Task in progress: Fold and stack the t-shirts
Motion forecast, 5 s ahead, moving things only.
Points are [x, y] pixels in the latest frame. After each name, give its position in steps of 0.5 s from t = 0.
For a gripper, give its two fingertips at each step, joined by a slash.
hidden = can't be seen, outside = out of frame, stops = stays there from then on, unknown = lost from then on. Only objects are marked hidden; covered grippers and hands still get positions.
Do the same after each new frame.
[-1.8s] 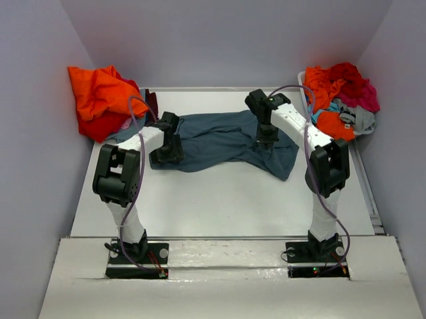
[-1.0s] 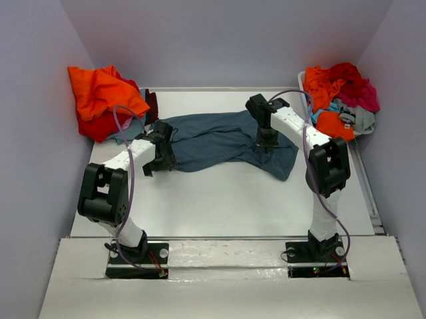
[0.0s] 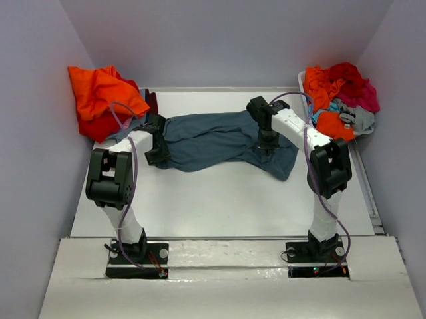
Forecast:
robot's left gripper: [157, 164]/[165, 161] [161, 157]/[161, 157] [160, 134]/[160, 134] [163, 138]/[163, 138] [160, 154]/[160, 154] [154, 173]/[171, 165] [153, 181]/[171, 173] [155, 192]/[172, 185] [159, 189]/[175, 181] [154, 189]/[170, 180] [158, 189]/[169, 182]

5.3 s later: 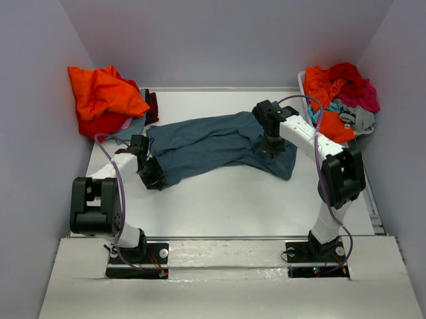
robot's left gripper: [161, 187]/[167, 183] [161, 181]/[161, 181] [157, 178]/[157, 178] [150, 176]/[150, 176] [141, 168]/[141, 168] [144, 154]/[144, 154] [149, 135]/[149, 135] [153, 139]/[153, 139] [151, 140]/[153, 139] [146, 143]/[157, 135] [155, 138]/[168, 132]
robot's right gripper: [273, 156]/[274, 156] [275, 154]/[276, 154] [285, 144]/[285, 144] [298, 140]/[298, 140] [304, 139]/[304, 139] [293, 128]/[293, 128] [283, 112]/[283, 112] [279, 112]/[279, 112] [277, 115]/[277, 115] [269, 109]/[284, 112] [266, 117]/[282, 120]

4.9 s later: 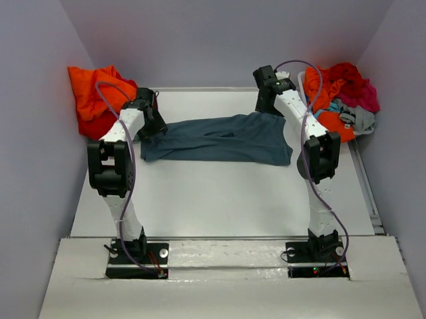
slate blue t-shirt: [223, 140] [223, 140] [223, 140] [223, 140] [223, 140] [224, 142] [225, 147] [223, 156] [219, 162] stops
robot's left gripper: [151, 141]/[164, 134] [159, 144]/[173, 139] [160, 147]/[174, 143] [163, 148]/[177, 144] [165, 151]/[178, 147] [165, 152]/[178, 149] [172, 160]/[186, 158] [166, 178]/[180, 177] [164, 186]/[179, 186] [169, 175]/[184, 175] [178, 162]/[192, 162]
robot's right gripper: [266, 111]/[283, 115] [267, 144]/[283, 147] [262, 152]/[278, 156] [252, 149]/[267, 153] [247, 153]/[262, 158] [246, 155]/[260, 160] [250, 156]/[265, 161] [254, 143]/[269, 148] [252, 139]/[267, 145] [257, 142]/[271, 148] [255, 140]/[261, 142]

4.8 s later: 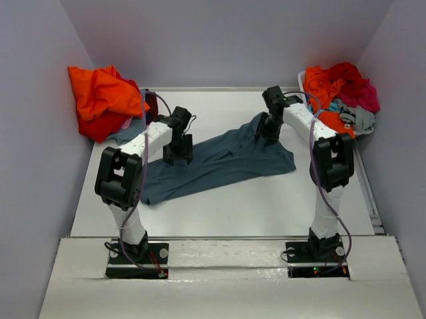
robot's left gripper: [174, 164]/[188, 164] [180, 165]/[194, 165] [180, 165]/[195, 165] [181, 165]/[195, 165] [181, 165]/[195, 165] [181, 165]/[195, 165] [182, 165]/[196, 166] [183, 166]/[197, 166] [183, 168]/[197, 169] [184, 167]/[198, 168] [189, 156]/[202, 157]
robot's right gripper: [256, 142]/[264, 145] [246, 136]/[253, 138] [239, 141]/[245, 143] [241, 148]/[247, 149] [243, 148]/[244, 148] [243, 145]/[243, 145] [236, 141]/[236, 141] [231, 134]/[232, 134] [226, 138]/[237, 140] [235, 139]/[248, 141] [248, 158]/[261, 161]

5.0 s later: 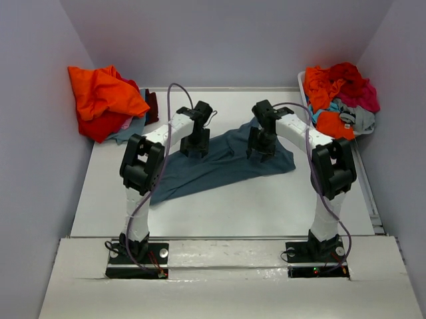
robot's left gripper: [189, 156]/[202, 157] [189, 154]/[202, 156] [186, 159]/[199, 161] [183, 160]/[197, 161] [177, 170]/[191, 171] [175, 176]/[189, 178] [175, 177]/[188, 179] [181, 179]/[193, 182] [203, 179]/[214, 185] [208, 178]/[219, 184] [192, 168]/[205, 173]
robot's right gripper: [248, 158]/[261, 161] [256, 164]/[268, 169] [263, 163]/[275, 169] [267, 165]/[278, 172] [266, 162]/[277, 169] [265, 161]/[276, 167] [264, 151]/[275, 157] [258, 134]/[269, 140] [256, 132]/[267, 137] [256, 132]/[267, 136] [258, 135]/[270, 139]

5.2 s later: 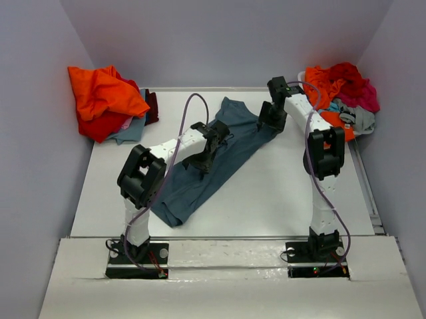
slate blue t-shirt: [212, 159] [212, 159] [211, 159] [208, 158] [211, 160] [219, 166] [226, 169] stops
robot's left gripper: [187, 169]/[200, 174] [179, 175]/[192, 180] [175, 183]/[188, 187] [175, 184]/[187, 188] [184, 187]/[193, 191] [199, 190]/[207, 197] [220, 192]/[228, 199] [233, 189]/[241, 196] [229, 178]/[238, 184] [207, 179]/[217, 184] [201, 183]/[211, 187]
robot's right gripper: [259, 131]/[271, 135] [240, 142]/[253, 145] [235, 150]/[248, 153] [233, 143]/[245, 146] [238, 136]/[250, 140] [241, 138]/[252, 141] [244, 139]/[256, 142] [246, 140]/[258, 143] [250, 143]/[262, 146] [246, 133]/[258, 136] [245, 130]/[257, 133]

